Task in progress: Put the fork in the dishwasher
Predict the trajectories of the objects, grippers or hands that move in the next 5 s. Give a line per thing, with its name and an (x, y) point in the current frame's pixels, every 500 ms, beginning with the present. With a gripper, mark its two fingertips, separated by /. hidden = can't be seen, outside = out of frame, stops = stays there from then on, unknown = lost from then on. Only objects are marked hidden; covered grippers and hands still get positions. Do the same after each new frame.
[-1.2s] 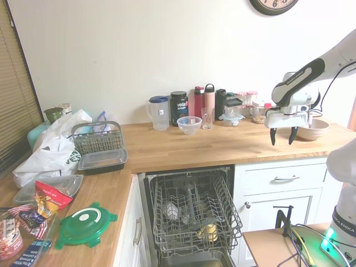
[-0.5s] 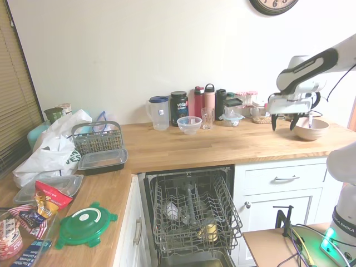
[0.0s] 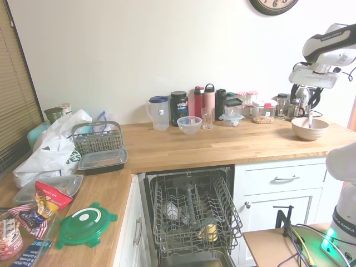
silver metal fork: (310, 125) (310, 125) (310, 125) (310, 125) (310, 125) (309, 125) (313, 121) (308, 113) (288, 121) (261, 142) (235, 164)
gripper: (308, 104)/(292, 102) (317, 110)/(302, 107) (317, 125)/(302, 122) (315, 126)/(301, 124) (313, 127)/(303, 126) (308, 125)/(305, 125) (311, 122)/(310, 122) (310, 102)/(309, 102) (275, 110)/(274, 110) (247, 133)/(247, 134) (233, 155)/(232, 155)

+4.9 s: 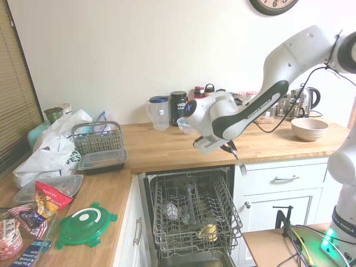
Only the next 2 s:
silver metal fork: (238, 160) (219, 188) (206, 201) (195, 210) (188, 215)
gripper: (233, 151)/(232, 151) (215, 181)/(214, 182) (196, 189)/(195, 190) (192, 186)/(188, 189) (183, 162)/(173, 169)

